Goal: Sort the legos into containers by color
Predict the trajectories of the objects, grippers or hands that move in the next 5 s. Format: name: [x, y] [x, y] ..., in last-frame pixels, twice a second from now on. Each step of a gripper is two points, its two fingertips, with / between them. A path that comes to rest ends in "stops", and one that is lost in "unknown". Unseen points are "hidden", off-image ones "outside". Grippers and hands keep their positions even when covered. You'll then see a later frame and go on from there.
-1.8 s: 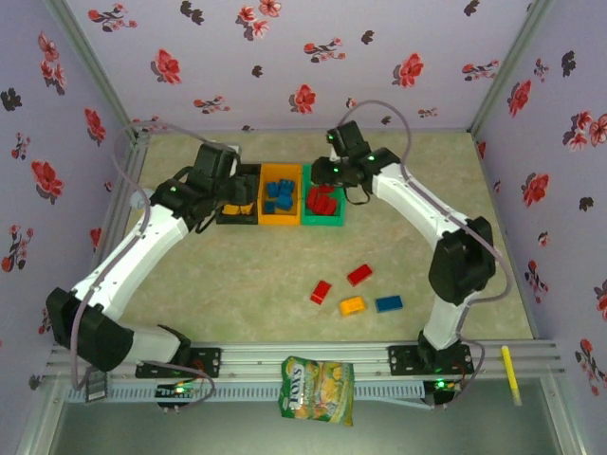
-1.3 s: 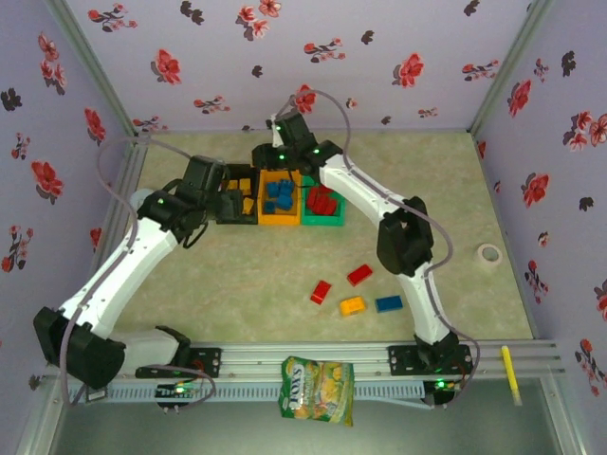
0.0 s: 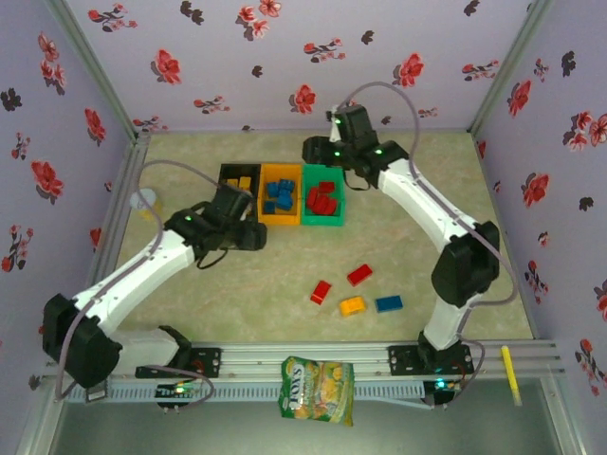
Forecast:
red lego brick: [321, 292] [321, 292] [321, 292] [321, 292] [321, 289] [314, 243] [313, 198] [323, 194] stops
robot's left gripper: [236, 234]/[260, 235] [294, 263]/[315, 271] [306, 282]/[325, 293] [310, 288]/[327, 298] [317, 290]/[327, 296] [309, 229]/[318, 233] [308, 186]/[317, 188] [306, 173]/[325, 176] [291, 172]/[311, 176] [282, 190]/[302, 195] [281, 196]/[301, 200]
robot's right gripper: [306, 151]/[326, 152] [341, 159]/[362, 162] [367, 164]/[389, 170] [369, 166]/[391, 172] [375, 166]/[398, 172] [383, 168]/[406, 174] [385, 170]/[408, 177] [385, 173]/[408, 180] [377, 206]/[399, 212] [357, 260]/[380, 267] [347, 267]/[370, 274]

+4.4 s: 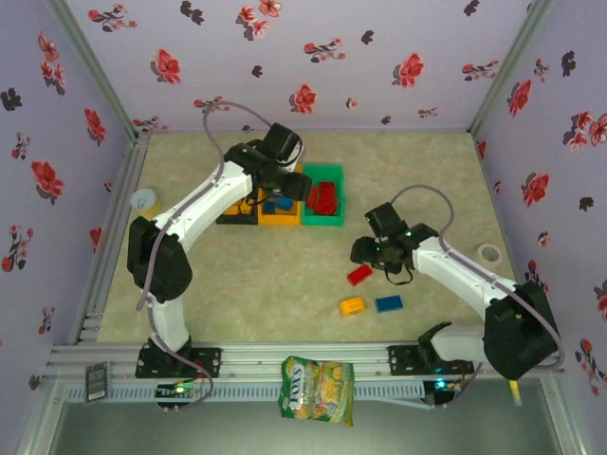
red lego brick: [359, 275] [359, 275] [354, 274] [348, 260] [340, 229] [324, 191] stops
robot's left gripper: [283, 186]/[304, 191] [281, 196]/[301, 200] [281, 194]/[301, 199] [278, 196]/[298, 200] [271, 194]/[292, 199] [264, 200]/[285, 205] [281, 233]/[302, 244] [318, 269]/[331, 288] [349, 276]/[359, 296] [353, 294]/[360, 315] [351, 295]/[357, 311]
robot's right gripper: [359, 256]/[381, 262] [348, 266]/[371, 274] [344, 268]/[366, 275] [345, 264]/[356, 267] [337, 224]/[347, 225] [318, 176]/[337, 178] [343, 173]/[365, 178] [370, 179]/[393, 187] [371, 178]/[395, 187] stops

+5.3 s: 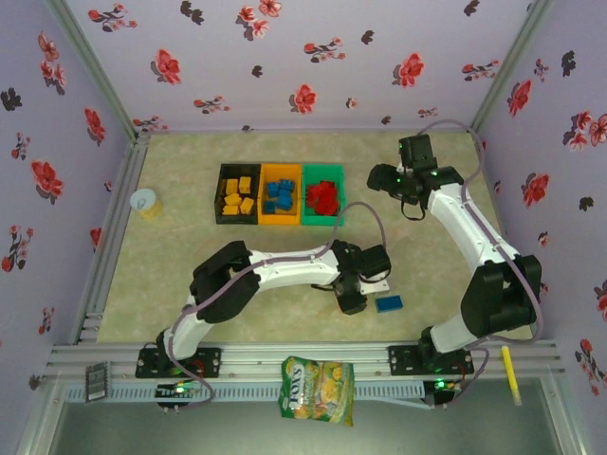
blue lego brick: [389, 303] [389, 303] [389, 303] [389, 303] [389, 303] [389, 303] [389, 303] [384, 301] [377, 290] [353, 233] [310, 181]
robot's left gripper: [350, 298]/[354, 307] [323, 261]/[329, 270] [254, 189]/[263, 192] [230, 182]/[247, 184] [224, 180]/[245, 182] [226, 186]/[247, 188] [231, 188]/[251, 189] [230, 188]/[250, 190] [228, 190]/[248, 191] [221, 191]/[242, 192] [218, 201]/[238, 201]
robot's right gripper: [375, 181]/[399, 190] [376, 183]/[399, 191] [377, 189]/[400, 198] [378, 195]/[401, 204] [374, 252]/[400, 260] [379, 291]/[405, 310] [374, 298]/[399, 317] [372, 292]/[391, 305] [375, 290]/[383, 295] [353, 231]/[361, 234] [306, 173]/[314, 175]

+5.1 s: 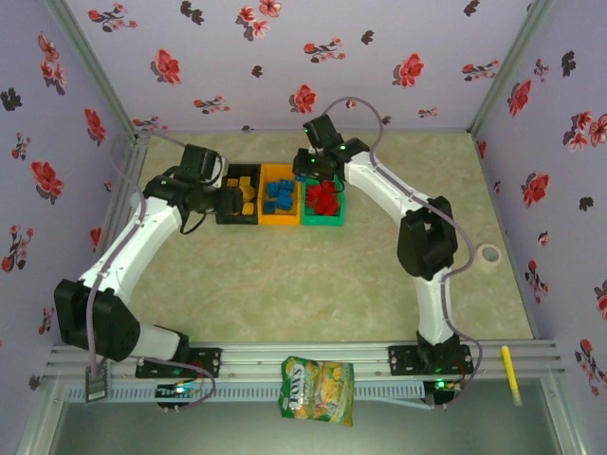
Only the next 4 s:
blue lego brick: [301, 172] [282, 175] [277, 181] stops
robot's left gripper: [217, 201]/[237, 201] [217, 201]/[237, 200] [214, 193]/[239, 191] [198, 159]/[236, 158] [161, 147]/[202, 143] [157, 202]/[192, 197] [156, 223]/[190, 217] [161, 216]/[194, 211] [161, 215]/[194, 209]
robot's right gripper: [298, 169]/[305, 171] [278, 169]/[291, 171] [282, 173]/[306, 175] [320, 163]/[354, 165] [401, 152]/[439, 163] [434, 180]/[470, 195] [429, 196]/[463, 209] [421, 203]/[454, 213] [407, 210]/[438, 216]

